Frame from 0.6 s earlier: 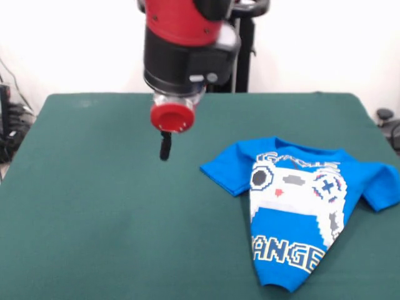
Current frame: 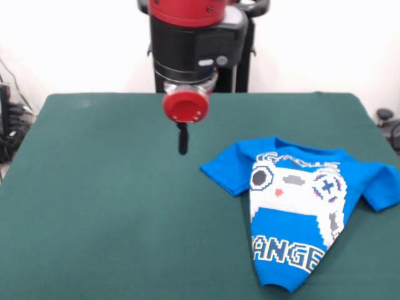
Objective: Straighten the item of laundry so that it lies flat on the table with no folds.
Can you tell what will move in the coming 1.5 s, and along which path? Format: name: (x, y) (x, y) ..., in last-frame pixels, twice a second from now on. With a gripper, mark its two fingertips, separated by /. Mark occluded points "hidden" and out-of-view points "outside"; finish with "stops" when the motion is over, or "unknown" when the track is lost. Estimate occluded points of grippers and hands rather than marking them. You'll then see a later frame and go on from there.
gripper: (180, 149)/(181, 130) (215, 157)/(212, 139) (223, 162)/(219, 145) (241, 177)/(236, 159)

